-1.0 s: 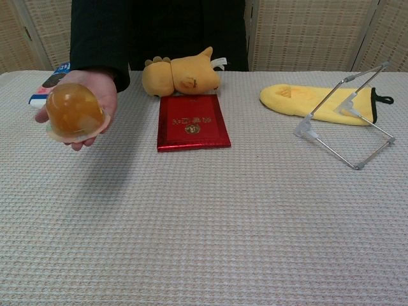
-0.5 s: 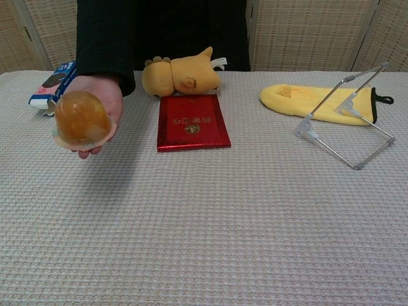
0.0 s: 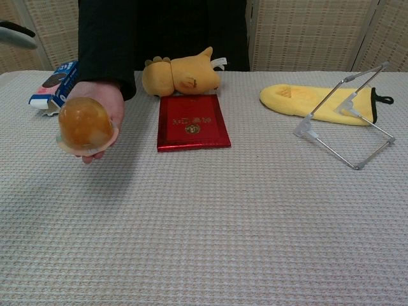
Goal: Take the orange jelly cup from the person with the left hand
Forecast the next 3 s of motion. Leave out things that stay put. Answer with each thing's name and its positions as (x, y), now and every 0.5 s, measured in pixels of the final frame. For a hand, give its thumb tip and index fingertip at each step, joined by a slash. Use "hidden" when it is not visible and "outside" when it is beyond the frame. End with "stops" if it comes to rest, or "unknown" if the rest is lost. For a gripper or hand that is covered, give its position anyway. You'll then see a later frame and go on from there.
orange jelly cup: (87, 127) (87, 124) (90, 121) (96, 113) (63, 113) (32, 136) (29, 159)
robot hand: (0, 124)/(36, 47) (48, 148)/(108, 75) (71, 152)/(125, 93) (82, 145)/(123, 94) (50, 149)/(90, 95) (19, 169)/(58, 118) (18, 186)/(53, 143)
human hand: (62, 129)/(78, 156) (62, 128)/(78, 154) (65, 127)/(82, 151) (70, 123)/(89, 146) (76, 125)/(92, 143) (84, 125)/(100, 141) (87, 123)/(104, 140)

